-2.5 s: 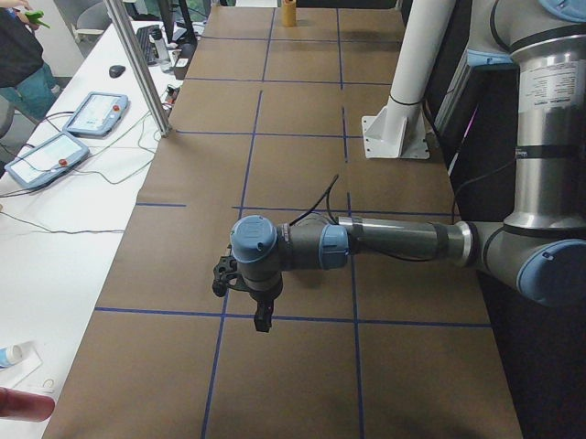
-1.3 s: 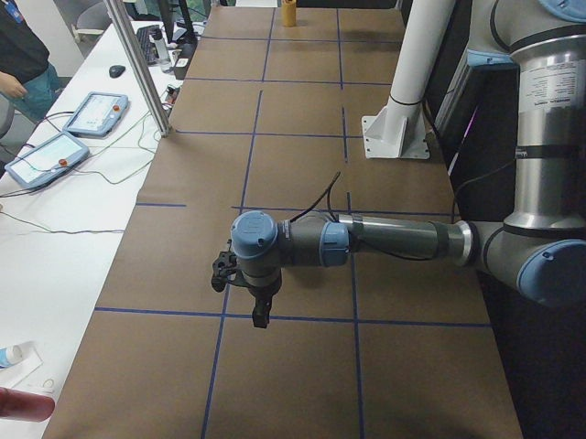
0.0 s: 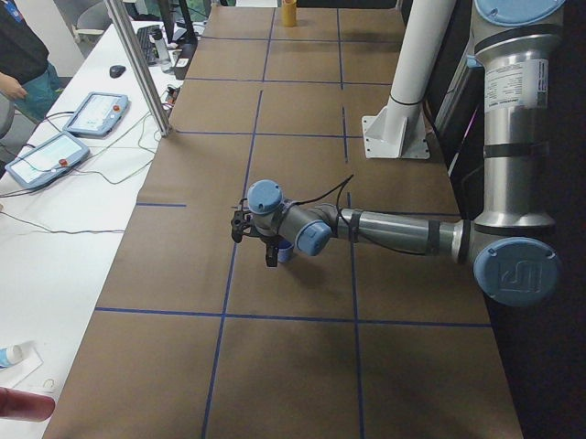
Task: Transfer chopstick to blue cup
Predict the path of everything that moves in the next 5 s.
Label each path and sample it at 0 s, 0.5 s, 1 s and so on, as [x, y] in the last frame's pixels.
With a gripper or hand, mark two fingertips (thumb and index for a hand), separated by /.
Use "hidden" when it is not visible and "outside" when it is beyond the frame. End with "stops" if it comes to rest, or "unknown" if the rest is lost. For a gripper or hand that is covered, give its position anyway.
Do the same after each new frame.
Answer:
blue cup: [284, 249] [284, 249] [284, 249] [282, 244] [275, 206] [266, 149] [273, 137] [280, 128] [285, 123] stops
robot's left gripper: [274, 261]/[277, 235] [282, 262]/[284, 236] [280, 264]/[283, 244] [279, 251]/[279, 250] [271, 225]/[271, 224] [264, 153]/[264, 152] [279, 121]/[279, 120] [281, 125]/[281, 124] [284, 127]/[284, 126] [284, 131]/[285, 125] [279, 133]/[280, 117]

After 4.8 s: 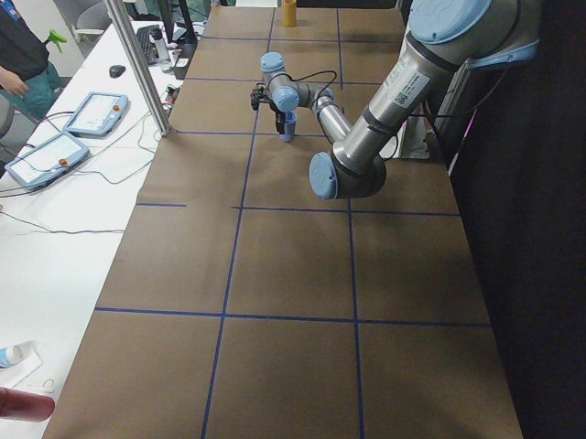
robot's left gripper: [283, 133]/[284, 121] [274, 131]/[275, 114] [265, 136]/[267, 118] [260, 139]/[263, 121] [260, 138]/[263, 120] [260, 138]/[263, 119] [260, 137]/[263, 119] [261, 135]/[264, 116] [261, 135]/[265, 116] [262, 136]/[266, 117] [255, 140]/[260, 121]

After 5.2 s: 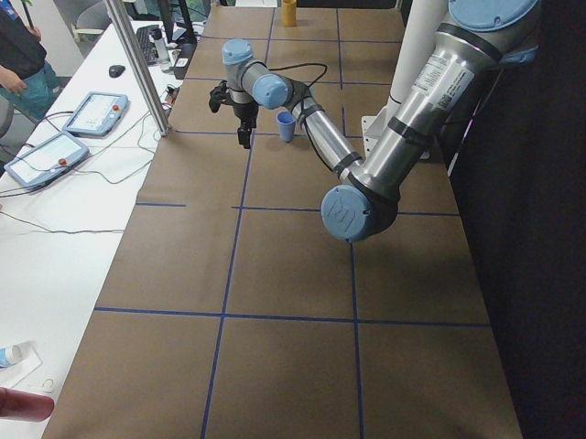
pink chopstick: hidden hidden hidden [276, 80] [278, 88] [280, 97] [283, 106] [281, 110] [278, 113] stops
hand on the right: [35, 29]/[39, 37] [34, 25]/[38, 32] [32, 20]/[38, 27] [31, 16]/[37, 22] [32, 14]/[37, 21] [33, 13]/[38, 20] [34, 12]/[39, 18] [32, 12]/[38, 19] [31, 13]/[35, 20] stops
robot's left gripper: [248, 149]/[254, 130] [223, 186]/[236, 165] [216, 209]/[230, 187] [218, 216]/[232, 194] [219, 218]/[232, 196] [219, 219]/[232, 197] [219, 220]/[232, 197] [219, 222]/[232, 199] [224, 250]/[238, 225] [242, 280]/[255, 252] [252, 291]/[264, 262]
robot's right gripper: outside outside [248, 19]/[249, 18] [262, 57]/[262, 55] [271, 74]/[272, 73] [274, 83]/[274, 81] [275, 90]/[278, 83] [276, 80]/[280, 68] [273, 49]/[274, 36] [270, 29]/[268, 19] [275, 13]/[273, 4]

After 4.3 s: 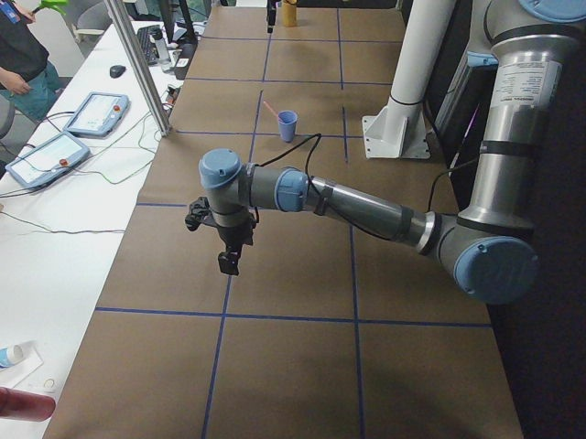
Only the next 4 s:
hand on the left: [30, 87]/[27, 92] [26, 89]/[24, 95] [22, 93]/[20, 99] [20, 97]/[17, 104] [21, 104]/[18, 111] [27, 113]/[24, 119] [26, 116]/[22, 121] [24, 118]/[21, 124] [23, 121]/[20, 126]
hand on the right: [29, 13]/[34, 20] [28, 14]/[33, 21] [27, 15]/[32, 22] [27, 16]/[33, 22] [25, 14]/[30, 21] [18, 9]/[23, 16] outside outside outside
robot's left gripper: [236, 274]/[249, 246] [251, 289]/[263, 260] [252, 291]/[264, 261] [252, 291]/[264, 262] [255, 298]/[265, 268] [260, 316]/[267, 282] [268, 324]/[272, 289] stops
robot's right gripper: [270, 33]/[269, 22] [272, 19]/[270, 9] [283, 6]/outside [291, 5]/outside stops

